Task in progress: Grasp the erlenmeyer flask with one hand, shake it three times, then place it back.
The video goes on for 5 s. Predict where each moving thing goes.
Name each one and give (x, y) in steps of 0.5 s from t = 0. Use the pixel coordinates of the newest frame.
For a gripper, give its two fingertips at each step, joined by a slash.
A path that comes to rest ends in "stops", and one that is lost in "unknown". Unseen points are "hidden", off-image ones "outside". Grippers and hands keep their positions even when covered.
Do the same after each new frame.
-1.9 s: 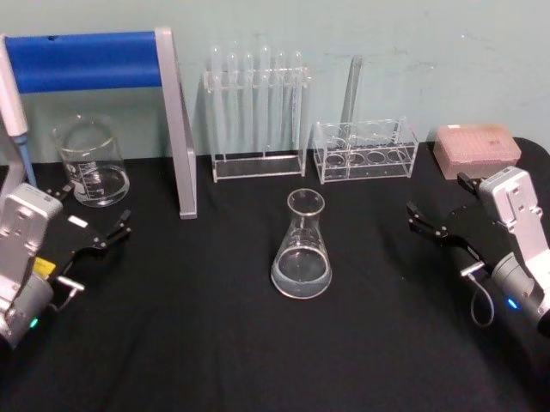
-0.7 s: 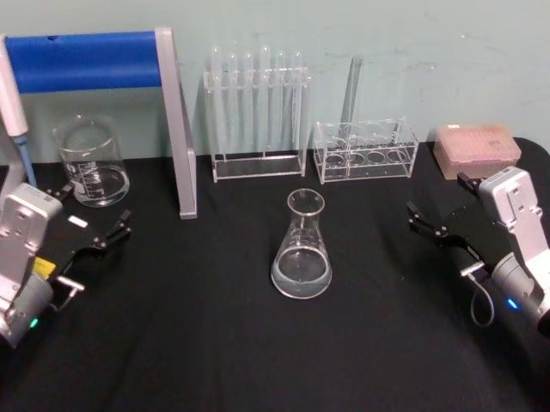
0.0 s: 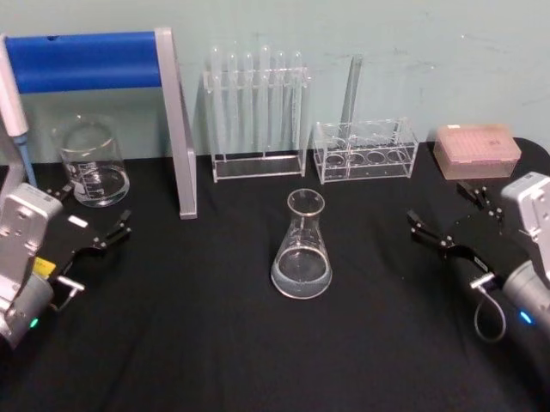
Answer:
glass erlenmeyer flask: (302, 251) (302, 251) (302, 251) (302, 251) (302, 251) (302, 251) (302, 251) (303, 250) (305, 245) (304, 228) (303, 210)
robot's right gripper: (414, 214)/(462, 186) (387, 247)/(433, 217) (338, 264)/(380, 230) (306, 253)/(347, 220) (285, 233)/(325, 202) (273, 219)/(313, 189) (273, 218)/(313, 188) (280, 211)/(305, 193) (284, 209)/(302, 195) (279, 185)/(297, 170) (281, 159)/(301, 144)

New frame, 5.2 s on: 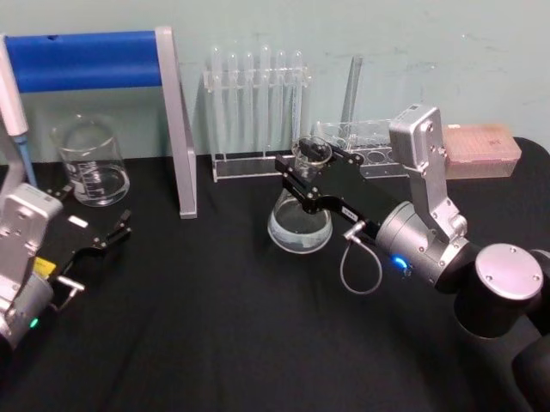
glass erlenmeyer flask: (302, 203) (267, 223) (230, 247) (250, 231) (313, 191) (337, 179) (335, 180) (269, 209) (232, 239) (270, 216) (299, 199)
robot's right gripper: (282, 158)/(302, 144) (243, 174)/(263, 158) (192, 209)/(211, 190) (223, 185)/(242, 169) (298, 141)/(319, 128) (344, 125)/(366, 114) (315, 134)/(336, 123) (245, 164)/(266, 149) (205, 193)/(225, 175) (222, 181)/(242, 164) (293, 145)/(314, 132)

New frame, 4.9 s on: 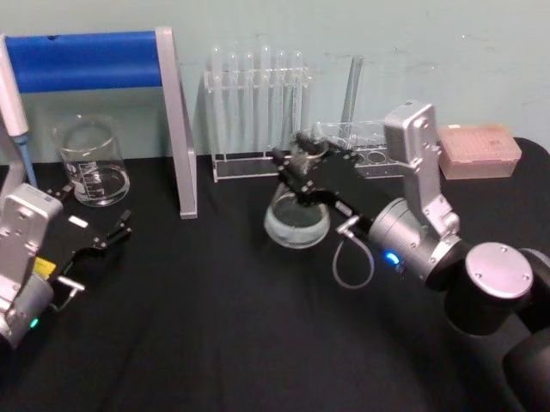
glass erlenmeyer flask: (300, 198) (294, 201) (288, 204) (283, 207) (275, 210) (267, 213) (302, 198) (354, 176) (362, 175) (333, 187) (318, 199)
robot's right gripper: (280, 151)/(300, 137) (336, 131)/(358, 121) (329, 136)/(351, 126) (259, 161)/(279, 147) (215, 189)/(234, 171) (219, 185)/(239, 168) (282, 146)/(303, 133) (346, 127)/(368, 117) (354, 127)/(376, 118) (313, 142)/(334, 130) (289, 153)/(309, 140)

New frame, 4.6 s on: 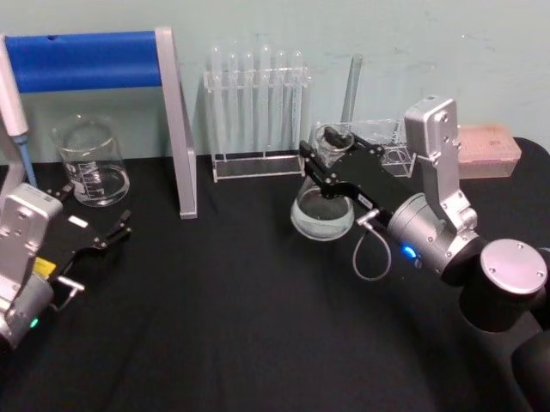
glass erlenmeyer flask: (326, 191) (316, 201) (306, 211) (301, 227) (299, 241) (298, 246) stops
robot's right gripper: (305, 145)/(326, 132) (288, 154)/(308, 141) (283, 167)/(302, 154) (279, 187)/(298, 173) (276, 199)/(295, 186) (276, 205)/(294, 192) (276, 209)/(294, 195) (274, 210)/(296, 194) (266, 217)/(305, 187) (265, 218)/(306, 188) (278, 232)/(319, 201)

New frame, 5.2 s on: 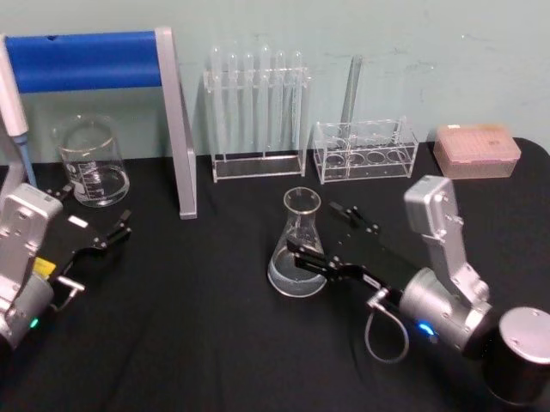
robot's right gripper: (292, 239)/(333, 207) (325, 256)/(367, 223) (367, 213)/(414, 189) (369, 187)/(417, 168) (366, 189)/(413, 169) stops

